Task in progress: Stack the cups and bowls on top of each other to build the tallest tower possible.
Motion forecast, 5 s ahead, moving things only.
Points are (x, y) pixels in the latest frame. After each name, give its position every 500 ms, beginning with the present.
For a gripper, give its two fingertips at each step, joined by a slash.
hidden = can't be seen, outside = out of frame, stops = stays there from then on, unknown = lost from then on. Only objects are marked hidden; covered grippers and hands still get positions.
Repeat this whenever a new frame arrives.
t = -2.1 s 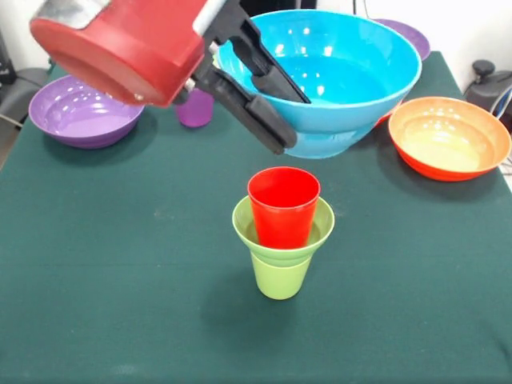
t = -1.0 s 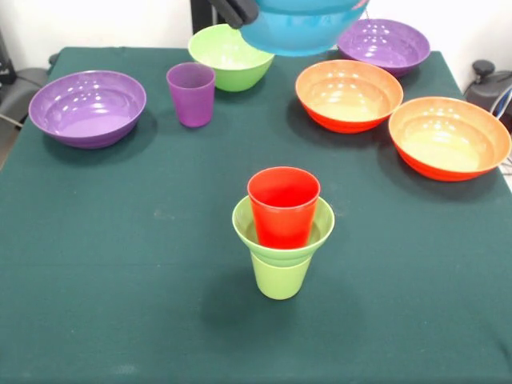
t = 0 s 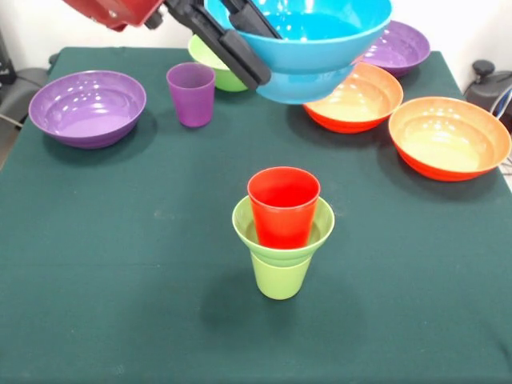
blue bowl: (298, 29) (318, 57) (340, 77) (331, 88) (317, 96) (308, 102) (306, 107) (297, 113) (274, 122) (269, 128) (279, 145)
gripper: (277, 57)/(277, 57) (297, 92)/(297, 92) (321, 108)/(321, 108) (306, 124)/(306, 124) (291, 134)/(291, 134) (280, 140)/(280, 140) (282, 146)/(282, 146) (275, 154)/(275, 154) (248, 165)/(248, 165) (245, 167)/(245, 167) (257, 187)/(257, 187)

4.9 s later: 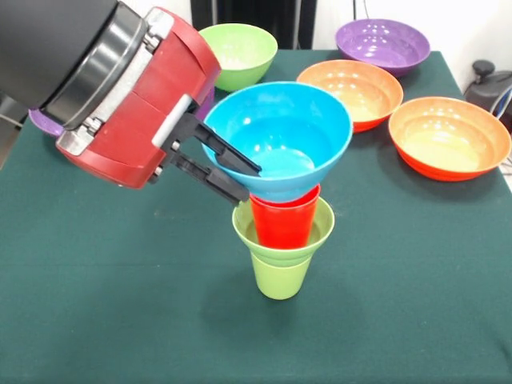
blue bowl: (278, 140) (286, 166) (277, 167) (262, 162) (245, 153) (245, 147) (261, 144) (279, 139) (284, 138) (281, 138) (278, 142)
gripper: (254, 181)/(254, 181) (262, 203)/(262, 203) (253, 206)/(253, 206) (237, 198)/(237, 198) (217, 185)/(217, 185) (211, 174)/(211, 174) (238, 168)/(238, 168) (262, 164)/(262, 164) (265, 161)/(265, 161) (260, 165)/(260, 165) (258, 171)/(258, 171)

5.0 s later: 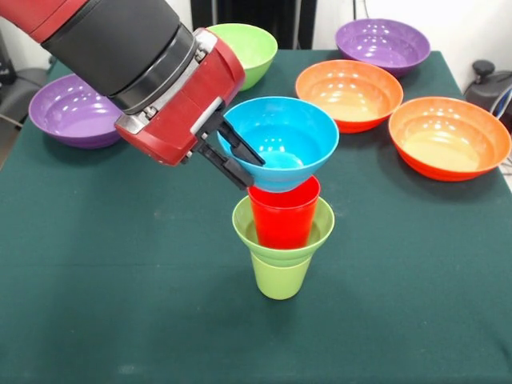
blue bowl: (278, 142) (275, 146) (280, 146) (295, 139) (307, 134) (307, 134) (303, 141) (303, 150) (298, 157) (286, 162) (269, 162)
gripper: (258, 171)/(258, 171) (255, 174)/(255, 174) (257, 174)/(257, 174) (276, 168)/(276, 168) (290, 163)/(290, 163) (290, 163)/(290, 163) (286, 171)/(286, 171) (284, 180)/(284, 180) (276, 187)/(276, 187) (263, 193)/(263, 193) (247, 192)/(247, 192)

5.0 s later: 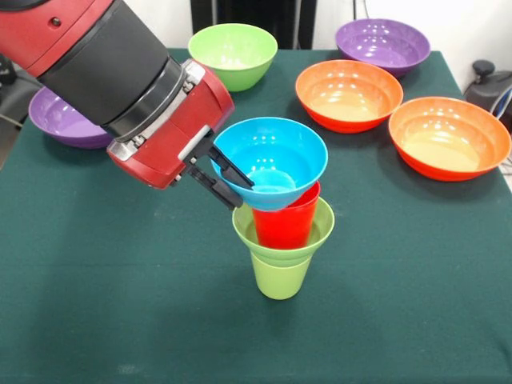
blue bowl: (269, 162) (265, 153) (267, 146) (276, 140) (280, 140) (286, 143) (303, 159) (307, 169) (294, 173) (280, 173) (277, 167)
gripper: (247, 193)/(247, 193) (244, 183)/(244, 183) (248, 175)/(248, 175) (258, 170)/(258, 170) (263, 170)/(263, 170) (268, 171)/(268, 171) (284, 188)/(284, 188) (292, 204)/(292, 204) (274, 205)/(274, 205) (256, 207)/(256, 207) (252, 201)/(252, 201)

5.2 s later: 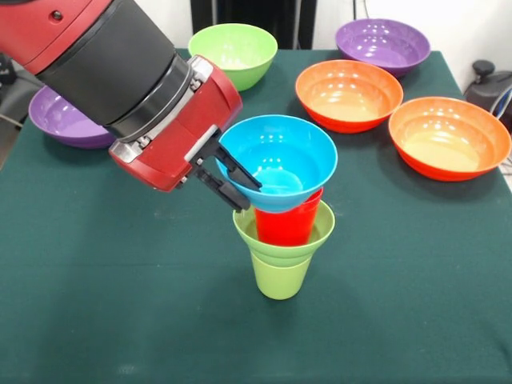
blue bowl: (277, 162) (287, 152) (293, 146) (293, 146) (286, 150) (287, 151) (287, 152) (284, 156) stops
gripper: (254, 195)/(254, 195) (267, 185)/(267, 185) (276, 178)/(276, 178) (275, 177)/(275, 177) (266, 182)/(266, 182) (267, 182)/(267, 182) (267, 184)/(267, 184) (261, 188)/(261, 188) stops

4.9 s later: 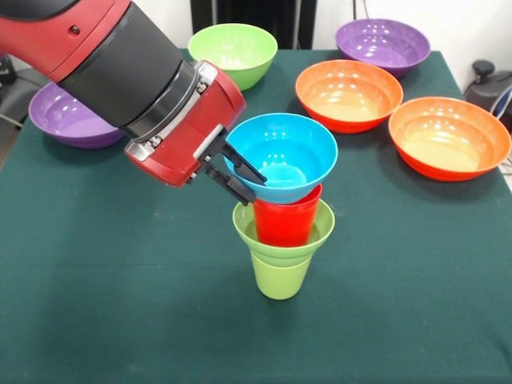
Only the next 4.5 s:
gripper: (260, 188)/(260, 188) (274, 172)/(247, 205) (273, 178)/(245, 211) (273, 171)/(244, 205) (278, 136)/(247, 173) (304, 62)/(268, 106) outside/(258, 31) outside outside outside

